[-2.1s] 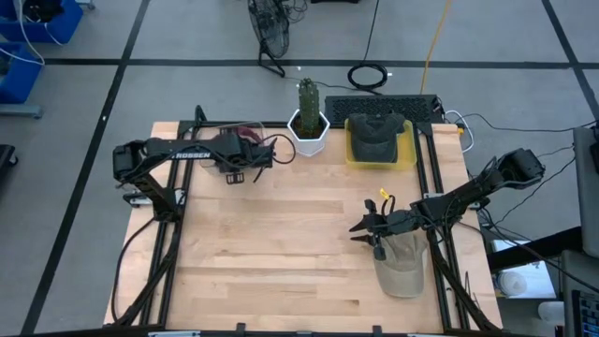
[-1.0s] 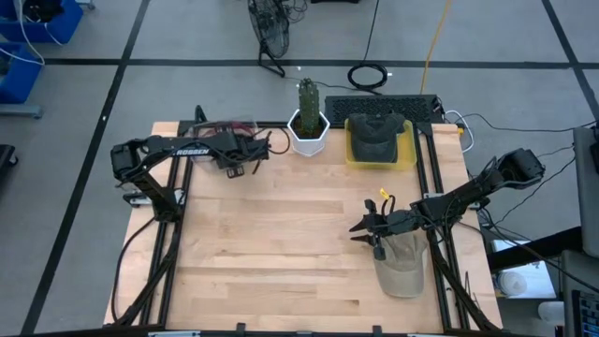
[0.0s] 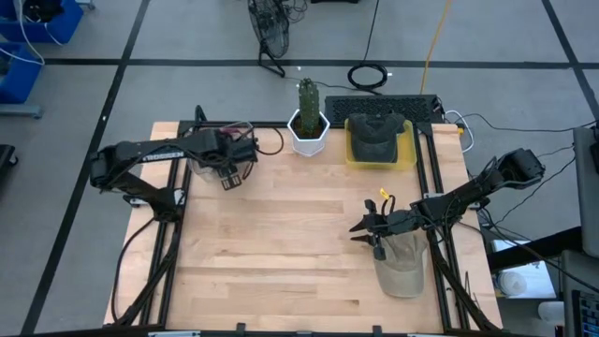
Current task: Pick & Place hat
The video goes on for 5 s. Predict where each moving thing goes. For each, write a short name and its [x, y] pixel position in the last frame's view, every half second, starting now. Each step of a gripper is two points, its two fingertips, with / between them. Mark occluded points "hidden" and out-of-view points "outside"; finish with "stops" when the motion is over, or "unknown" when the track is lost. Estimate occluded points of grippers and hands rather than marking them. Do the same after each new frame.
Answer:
robot's left gripper: [223, 157]/[227, 165] [218, 143]/[221, 147] [217, 153]/[217, 153] [219, 148]/[220, 149] [219, 153]/[220, 154] [223, 142]/[224, 144] [231, 137]/[232, 137] [285, 151]/[286, 153] [284, 170]/[284, 172] [276, 175]/[275, 177] [278, 181]/[278, 183]
robot's right gripper: [349, 238]/[348, 232] [349, 238]/[348, 232] [349, 238]/[348, 232] [349, 238]/[348, 232] [349, 238]/[348, 232] [349, 238]/[348, 232] [349, 238]/[348, 232] [352, 228]/[351, 222] [379, 251]/[379, 245] [400, 267]/[401, 257] [401, 272]/[403, 262]

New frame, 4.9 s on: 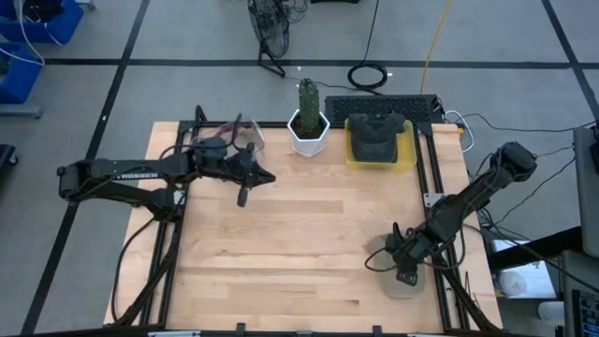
beige baseball cap: [398, 264] [389, 259] [353, 231] [317, 217] [298, 215] [295, 214] [295, 214] [295, 214] [295, 214] [290, 204] [292, 193]
robot's left gripper: [277, 178]/[277, 180] [280, 186]/[279, 187] [281, 193]/[281, 195] [281, 194]/[280, 201] [279, 192]/[277, 208] [282, 196]/[281, 212] [309, 215]/[308, 231] [313, 236]/[314, 251] [306, 229]/[309, 242] [300, 217]/[302, 229] [292, 209]/[292, 210]
robot's right gripper: [402, 271]/[405, 260] [390, 264]/[390, 262] [350, 236]/[350, 236] [317, 222]/[317, 222] [297, 210]/[298, 209] [309, 215]/[309, 205] [345, 209]/[345, 200] [352, 207]/[352, 200] stops

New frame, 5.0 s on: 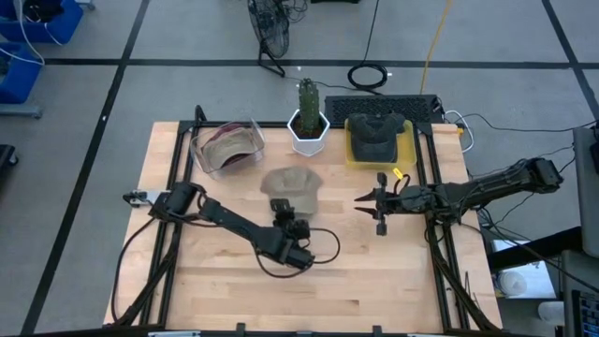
beige baseball cap: [292, 193] [285, 172] [271, 155] [254, 148] [244, 142] [230, 132] [225, 139] [222, 142] [219, 137] [210, 123] [221, 139]
robot's left gripper: [292, 209]/[292, 210] [273, 179]/[273, 180] [246, 157]/[246, 158] [225, 142]/[226, 143] [220, 125]/[220, 125] [203, 109]/[203, 110] [199, 122]/[201, 124] [187, 114]/[189, 116] [187, 117]/[188, 117] [177, 103]/[178, 104] [193, 124]/[194, 124]

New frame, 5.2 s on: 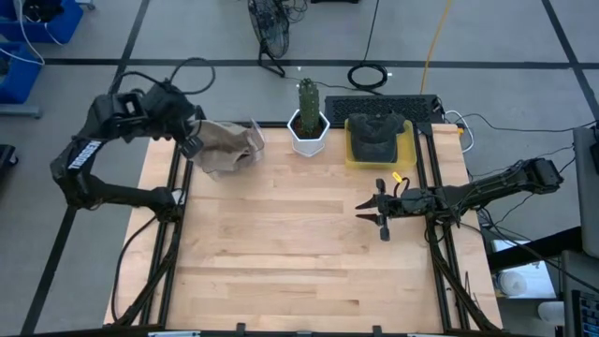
beige baseball cap: [225, 145] [219, 138] [222, 144] [224, 144] [227, 143] [233, 142] [240, 140] [245, 140] [253, 140] stops
clear plastic container: [227, 148] [227, 148] [227, 148] [227, 148] [229, 148] [233, 147] [240, 145] [246, 145] [253, 144] [256, 144] [258, 147]
maroon and beige cap: hidden [228, 146] [228, 146] [228, 146] [230, 146] [234, 147] [240, 146] [246, 145] [253, 145] [256, 146] [257, 148]
robot's left gripper: [193, 126]/[194, 127] [185, 118]/[187, 119] [197, 129]/[198, 130] [212, 136]/[213, 137] [221, 142]/[221, 143] [225, 155]/[226, 157] [228, 155]/[229, 156] [230, 145]/[231, 146] [244, 148]/[244, 149] [248, 152]/[250, 154] [242, 147]/[247, 154]

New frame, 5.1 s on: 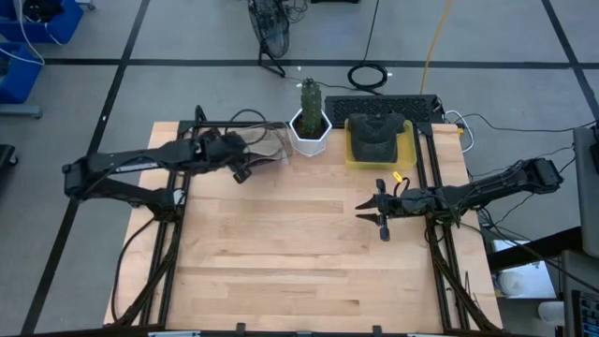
beige baseball cap: [256, 142] [256, 144] [256, 146] [256, 146] [256, 146] [249, 147] [246, 148] [248, 152] stops
clear plastic container: [258, 147] [258, 147] [258, 147] [257, 147] [256, 146] [247, 146] [245, 147] [248, 152] stops
maroon and beige cap: [257, 149] hidden hidden hidden hidden hidden hidden hidden [247, 157] stops
robot's left gripper: [241, 148]/[246, 154] [222, 127]/[229, 132] [240, 137]/[246, 142] [261, 144]/[266, 149] [252, 139]/[257, 144] [242, 143]/[248, 148] [242, 147]/[247, 153] [247, 143]/[252, 149] [237, 142]/[242, 148] [240, 142]/[245, 148] [266, 154]/[270, 162]

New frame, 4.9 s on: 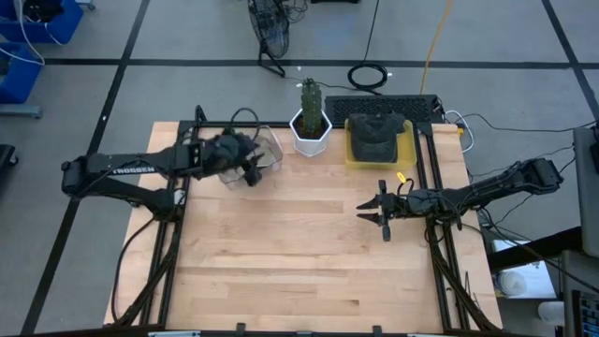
beige baseball cap: [246, 154] [245, 152] [242, 149] [238, 142] [238, 139] [237, 139] [227, 134] [221, 132] stops
clear plastic container: [247, 156] [247, 155] [243, 152] [238, 148] [237, 146] [237, 145] [227, 139] [221, 137] stops
maroon and beige cap: [247, 157] [247, 156] [243, 153] [239, 149] [239, 147] [239, 146] [229, 141] [222, 139] stops
robot's left gripper: [261, 146]/[266, 153] [257, 181]/[260, 188] [238, 173]/[242, 179] [219, 158]/[223, 163] [219, 156]/[224, 162] [262, 171]/[267, 177] [258, 156]/[262, 162] [251, 155]/[255, 160] [259, 156]/[264, 161] [274, 137]/[280, 143] [268, 145]/[271, 154]
robot's right gripper: [356, 213]/[355, 208] [356, 213]/[355, 208] [356, 213]/[355, 208] [356, 213]/[355, 208] [356, 214]/[355, 208] [355, 213]/[355, 208] [356, 213]/[355, 208] [356, 213]/[355, 208] [357, 215]/[357, 209] [357, 177]/[358, 174] [336, 168]/[337, 167]

